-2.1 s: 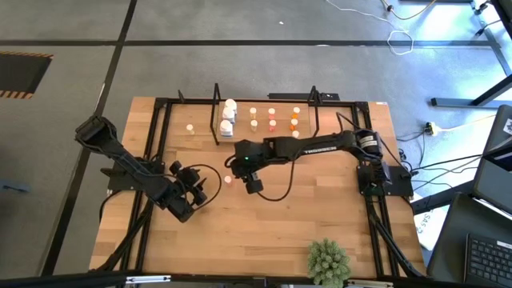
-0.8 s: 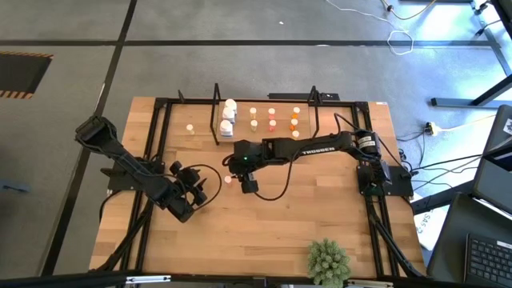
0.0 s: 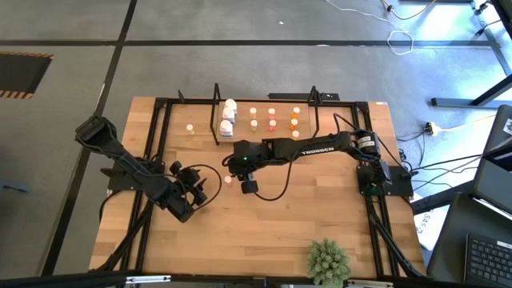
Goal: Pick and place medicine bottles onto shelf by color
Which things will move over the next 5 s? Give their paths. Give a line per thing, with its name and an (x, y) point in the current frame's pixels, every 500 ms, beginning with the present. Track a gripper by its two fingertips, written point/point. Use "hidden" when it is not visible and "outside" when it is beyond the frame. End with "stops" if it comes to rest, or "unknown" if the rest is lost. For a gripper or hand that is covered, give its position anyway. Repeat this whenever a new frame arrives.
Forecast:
pink medicine bottle: (228, 180) (228, 180) (228, 180) (228, 180) (228, 180) (228, 179) (232, 178) (240, 175) (251, 164) (262, 149) (272, 135)
robot's right gripper: (231, 176)/(230, 170) (231, 179)/(228, 168) (230, 185)/(226, 174) (229, 184)/(226, 173) (229, 184)/(226, 175) (228, 182)/(226, 176) (231, 181)/(229, 175) (240, 180)/(239, 174) (249, 173)/(247, 167) (263, 157)/(263, 150) (269, 140)/(272, 134)

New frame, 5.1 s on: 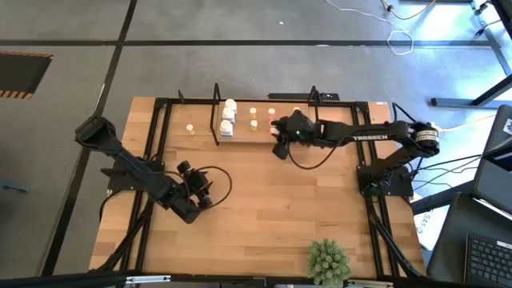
robot's left gripper: (209, 174)/(214, 182) (218, 166)/(223, 175) (218, 166)/(222, 176) (218, 166)/(222, 176) (218, 166)/(222, 176) (218, 168)/(222, 177) (218, 167)/(222, 176) (204, 148)/(209, 156) (188, 132)/(195, 138) (185, 122)/(192, 127) (187, 123)/(194, 128)
robot's right gripper: (271, 135)/(274, 130) (272, 138)/(275, 133) (272, 136)/(275, 132) (272, 135)/(276, 131) (271, 138)/(275, 131) (267, 136)/(273, 128) (267, 128)/(273, 119) (266, 129)/(272, 119) (267, 150)/(269, 139) (266, 159)/(268, 147) (266, 159)/(268, 147)

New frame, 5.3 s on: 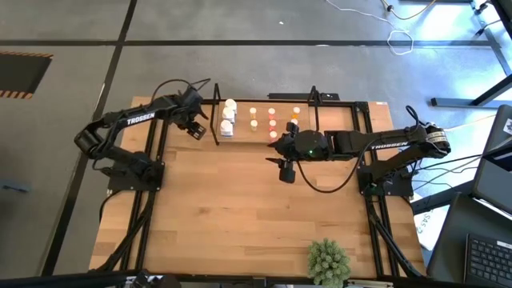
robot's left gripper: (189, 124)/(195, 129) (189, 123)/(195, 129) (189, 125)/(192, 128) (189, 139)/(192, 142) (209, 151)/(211, 155) (239, 136)/(240, 141) (251, 131)/(251, 135) (256, 130)/(256, 135) stops
robot's right gripper: (266, 159)/(268, 147) (266, 159)/(268, 147) (266, 159)/(268, 147) (266, 159)/(268, 147) (271, 161)/(272, 149) (276, 157)/(278, 145) (285, 150)/(287, 138) (286, 143)/(289, 131) stops

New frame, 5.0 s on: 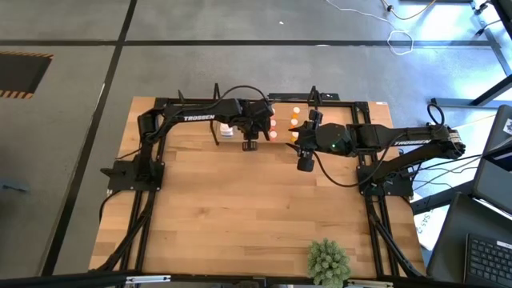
robot's left gripper: (257, 130)/(257, 134) (256, 128)/(256, 133) (257, 129)/(257, 135) (256, 128)/(256, 137) (256, 124)/(255, 134) (243, 129)/(243, 138) (215, 143)/(215, 143) (192, 144)/(192, 144) (177, 143)/(177, 143) (175, 150)/(175, 150) (186, 158)/(186, 158)
robot's right gripper: (286, 143)/(289, 131) (286, 143)/(289, 131) (286, 143)/(289, 131) (286, 143)/(289, 131) (286, 143)/(289, 131) (286, 143)/(289, 131) (286, 143)/(289, 131) (285, 141)/(288, 131) (307, 141)/(307, 140) (333, 151)/(333, 151) (348, 152)/(348, 152)

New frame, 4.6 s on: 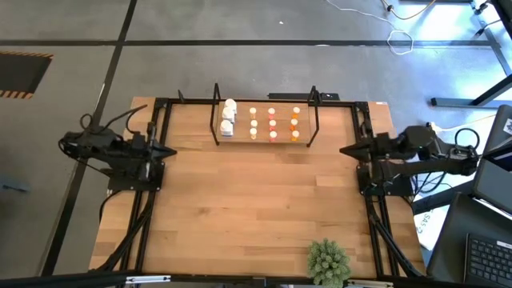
robot's left gripper: (177, 152)/(177, 152) (188, 160)/(188, 160) (200, 168)/(200, 168) (203, 171)/(203, 171) (202, 166)/(202, 167) stops
robot's right gripper: (338, 151)/(338, 151) (347, 152)/(347, 152) (330, 162)/(330, 162) (321, 168)/(321, 168) stops

